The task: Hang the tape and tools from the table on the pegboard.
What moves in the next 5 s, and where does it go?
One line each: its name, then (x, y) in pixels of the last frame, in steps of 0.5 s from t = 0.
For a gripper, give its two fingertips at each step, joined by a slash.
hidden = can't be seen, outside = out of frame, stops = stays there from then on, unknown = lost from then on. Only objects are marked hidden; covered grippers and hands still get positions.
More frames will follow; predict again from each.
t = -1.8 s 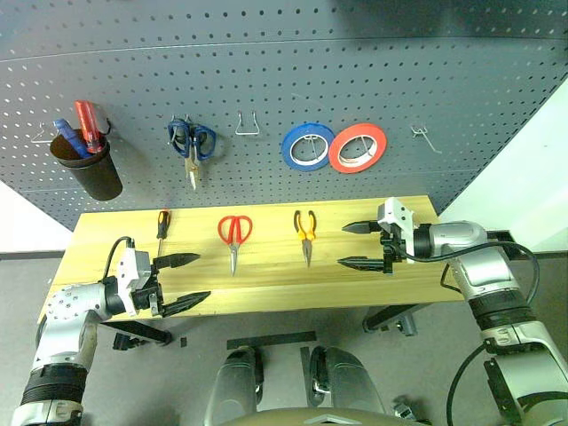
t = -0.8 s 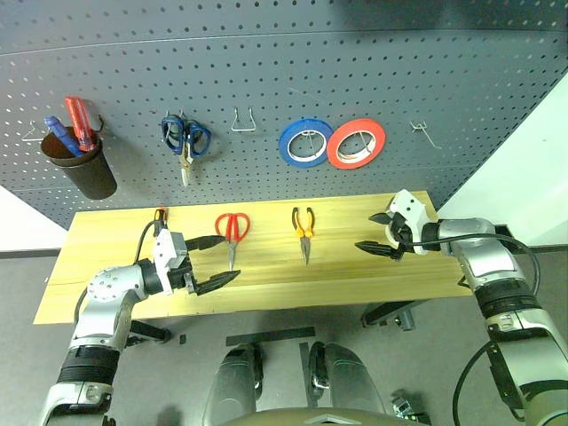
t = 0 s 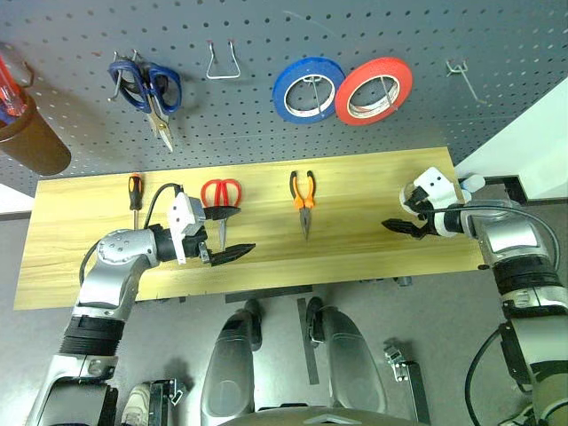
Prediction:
white tape roll: (417, 198) (414, 192) (412, 192) (410, 193) (423, 170) (447, 133) (453, 106) (419, 115) (384, 123) (387, 121) (389, 120)
orange-handled pliers: (303, 200) (300, 196) (300, 196) (300, 196) (297, 200) (291, 208) (288, 216) stops
red-handled scissors: (221, 207) (219, 205) (219, 205) (219, 205) (218, 211) (214, 220) (212, 229) (212, 231) (211, 233) (215, 232) (216, 231)
black and orange screwdriver: (135, 204) (130, 204) (131, 204) (131, 203) hidden hidden hidden hidden (131, 244) (136, 240) (137, 236)
left gripper: (241, 209)/(257, 245) (257, 211)/(270, 247) (261, 208)/(274, 244) (265, 206)/(278, 242) (260, 192)/(274, 231) (249, 171)/(264, 215) (237, 150)/(254, 195) (230, 151)/(250, 192) (224, 152)/(246, 189) (217, 169)/(240, 201) (214, 199)/(235, 227)
right gripper: (404, 203)/(382, 223) (420, 193)/(393, 213) (411, 192)/(394, 209) (401, 192)/(394, 205) (411, 175)/(405, 186) (428, 144)/(422, 153) (432, 120)/(425, 128) (404, 122)/(398, 128) (376, 124)/(371, 129) (381, 151)/(362, 173) (347, 187)/(324, 204)

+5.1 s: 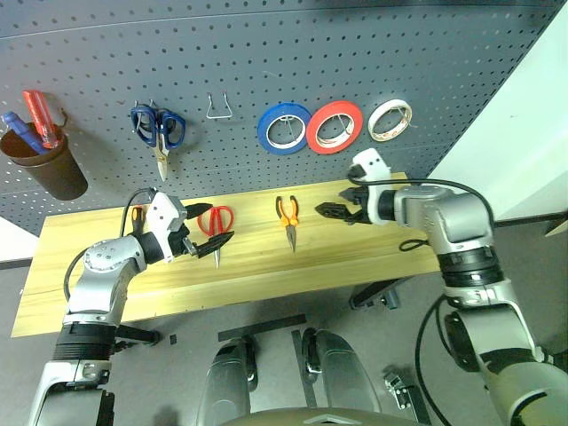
white tape roll: (390, 120) (405, 100) (421, 81) (428, 70) (426, 69) (427, 71) (430, 82) (412, 104) (400, 123) (395, 132) (392, 134)
orange-handled pliers: (288, 219) (290, 209) (292, 198) (291, 194) (287, 194) (282, 196) (276, 184) (238, 111) (202, 54) (201, 42) (212, 52)
red-handled scissors: (216, 231) (213, 221) (211, 211) (209, 206) (209, 205) (209, 205) (214, 207) (215, 218) (218, 227) (219, 231) (219, 233)
black and orange screwdriver: (137, 235) (130, 224) (124, 212) (120, 207) (120, 207) (121, 206) (126, 206) (131, 221) (137, 231) (141, 233) (141, 233)
left gripper: (213, 206)/(234, 233) (209, 204)/(231, 230) (205, 201)/(228, 228) (199, 202)/(222, 228) (195, 205)/(219, 231) (194, 207)/(218, 233) (184, 197)/(209, 224) (164, 172)/(194, 201) (132, 149)/(167, 180) (95, 133)/(136, 163) (89, 132)/(132, 160)
right gripper: (339, 193)/(315, 209) (321, 183)/(301, 201) (304, 173)/(286, 194) (290, 169)/(278, 191) (275, 174)/(275, 198) (269, 178)/(274, 200) (280, 176)/(267, 193) (253, 110)/(228, 128) (208, 55)/(184, 64) (204, 48)/(185, 53) (219, 60)/(203, 64)

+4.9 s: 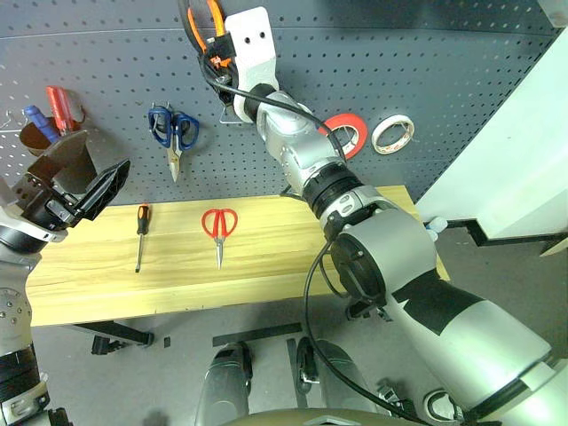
white tape roll: (392, 134) (390, 135) (397, 132) (406, 129) (414, 126) stops
orange-handled pliers: (211, 51) (217, 59) (218, 53) (220, 55) (225, 70) (230, 64) (235, 45) (241, 38) (242, 50) (242, 71) (242, 91)
red-handled scissors: (219, 233) (219, 233) (222, 230) (226, 227) (229, 224) stops
black and orange screwdriver: (141, 233) (142, 233) (145, 230) (149, 227) (152, 222) stops
left gripper: (88, 130)/(130, 160) (96, 136)/(138, 161) (103, 136)/(144, 161) (110, 138)/(151, 162) (118, 143)/(159, 164) (127, 140)/(165, 162) (135, 141)/(171, 165) (140, 142)/(175, 166) (146, 143)/(179, 166) (144, 146)/(179, 170) (143, 150)/(178, 173)
right gripper: (218, 59)/(202, 62) (223, 67)/(208, 71) (222, 60)/(207, 65) (224, 63)/(208, 68) (229, 77)/(213, 82) (233, 69)/(215, 74) (238, 49)/(219, 54) (243, 42)/(224, 47) (247, 57)/(227, 61) (250, 34)/(215, 46) (254, 11)/(203, 30)

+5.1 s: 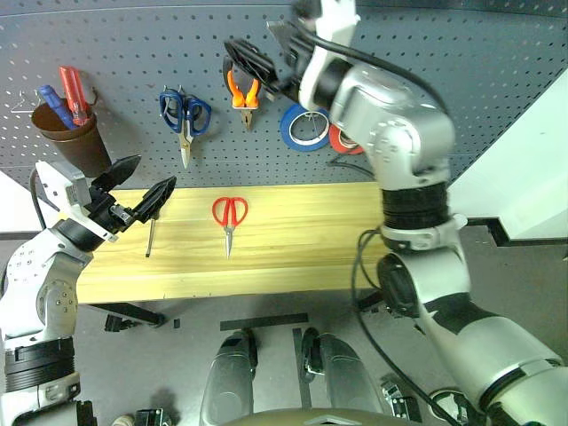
white tape roll: hidden (408, 125) (411, 123) (426, 103) (420, 93) (412, 87) (410, 87) (415, 88) (419, 96) (414, 106) (411, 110)
orange-handled pliers: (243, 91) (238, 95) (239, 92) (234, 69) (220, 63) (207, 61) (205, 61) (209, 59) (219, 65) (227, 75) (229, 80)
red-handled scissors: (230, 221) (226, 223) (227, 221) (226, 210) (219, 209) (212, 209) (203, 209) (184, 219) (191, 223) (180, 189) (176, 169)
black and orange screwdriver: (153, 221) hidden (151, 220) (146, 208) (136, 208) (129, 211) (129, 211) (130, 209) (134, 209) (140, 214) hidden
left gripper: (141, 155)/(176, 177) (156, 185)/(195, 188) (184, 206)/(225, 204) (198, 225)/(235, 225) (201, 221)/(235, 221) (203, 215)/(226, 216) (201, 218)/(210, 218) (181, 230)/(187, 231) (184, 239)/(190, 241) (177, 208)/(184, 209) (175, 190)/(182, 190)
right gripper: (267, 23)/(225, 43) (293, 187)/(286, 224) (291, 184)/(288, 221) (300, 179)/(295, 215) (308, 179)/(301, 213) (314, 179)/(305, 212) (318, 181)/(308, 214) (312, 162)/(306, 199) (304, 152)/(300, 192) (304, 148)/(304, 189) (305, 143)/(305, 185)

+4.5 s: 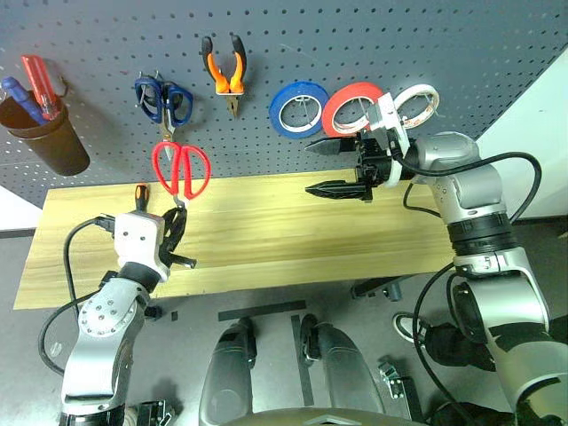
white tape roll: (414, 106) (411, 110) (408, 114) (406, 117) (404, 117) (411, 113) (420, 107) (439, 94) (463, 61) (457, 57) (450, 56)
orange-handled pliers: (227, 75) (229, 80) (232, 85) (232, 89) (231, 89) (233, 82) (236, 74) (239, 55) (225, 17) (214, 17) (205, 20)
red-handled scissors: (180, 189) (176, 169) (173, 149) (171, 131) (166, 129) (166, 122) (166, 113) (166, 94) (136, 67) (128, 69) (119, 73)
black and orange screwdriver: (140, 214) hidden hidden hidden hidden hidden hidden (146, 197) (131, 183) (125, 185) (121, 192)
left gripper: (177, 208)/(184, 209) (175, 190)/(182, 190) (173, 173)/(180, 172) (173, 156)/(180, 156) (156, 157)/(193, 155) (136, 169)/(180, 168) (116, 184)/(159, 183) (99, 189)/(142, 189) (110, 162)/(146, 161) (109, 179)/(135, 178) (110, 184)/(126, 184)
right gripper: (304, 148)/(304, 189) (305, 143)/(305, 185) (305, 138)/(305, 180) (305, 134)/(305, 177) (313, 138)/(309, 181) (293, 149)/(288, 189) (267, 161)/(260, 198) (246, 170)/(238, 205) (261, 167)/(249, 199) (278, 167)/(266, 198) (285, 170)/(276, 202)

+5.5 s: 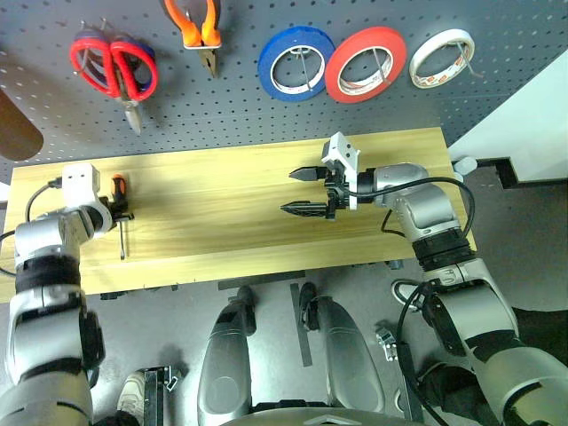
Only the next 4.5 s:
white tape roll: (442, 59) (435, 85) (428, 106) (423, 120) (419, 124) (415, 125) (410, 124) (406, 124) (390, 129) (377, 133)
orange-handled pliers: (198, 24) (221, 46) (237, 66) (247, 81) (248, 86) (247, 87) (243, 89) (239, 93) (227, 105) (218, 114)
red-handled scissors: (118, 76) (148, 89) (169, 102) (181, 114) (185, 117) (187, 118) (184, 119) (179, 123) (170, 137) (163, 147)
black and orange screwdriver: (121, 210) (131, 205) (107, 155) (46, 67) (32, 52) (29, 57) (55, 83) (84, 112) (82, 128) (78, 139)
left gripper: (115, 198)/(123, 197) (132, 197)/(139, 198) (108, 148)/(117, 150) (42, 53)/(56, 55) (25, 40)/(40, 41) (20, 48)/(35, 47) (10, 43)/(47, 47) (48, 62)/(98, 81) (133, 165)/(156, 195) (170, 217)/(178, 251)
right gripper: (288, 175)/(280, 208) (290, 162)/(285, 196) (288, 150)/(285, 185) (282, 135)/(280, 172) (285, 131)/(282, 168) (291, 129)/(287, 166) (296, 128)/(290, 165) (307, 133)/(300, 169) (328, 159)/(325, 194) (335, 178)/(333, 210)

